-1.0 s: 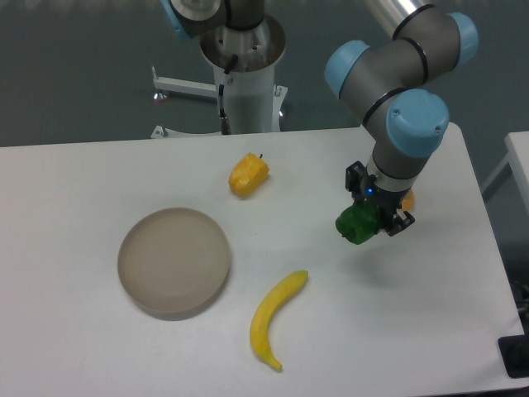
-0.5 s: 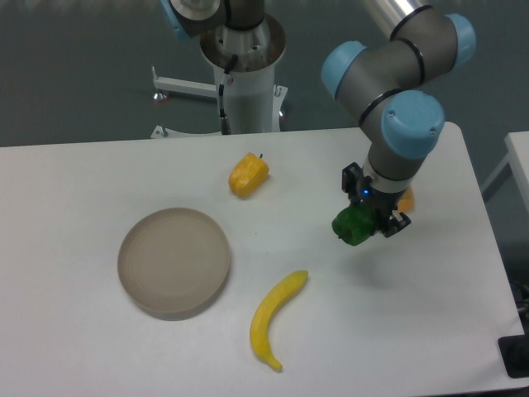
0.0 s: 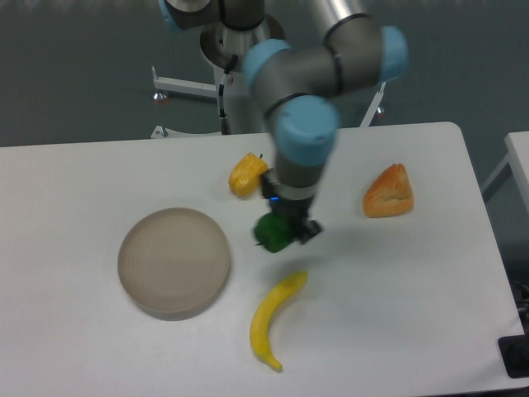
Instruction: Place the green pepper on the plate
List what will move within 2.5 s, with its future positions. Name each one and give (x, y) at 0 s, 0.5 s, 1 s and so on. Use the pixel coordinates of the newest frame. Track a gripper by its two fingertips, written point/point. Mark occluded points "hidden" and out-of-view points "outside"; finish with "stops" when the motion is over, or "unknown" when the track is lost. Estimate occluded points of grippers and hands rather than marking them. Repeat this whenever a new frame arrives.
green bell pepper: (277, 231) (199, 237) (174, 251) (171, 255) stops
gripper: (290, 231)/(285, 225) (207, 239)/(197, 226) (179, 260)/(167, 242) (180, 264)/(154, 230) (277, 261)/(244, 229) (369, 247)/(336, 213)

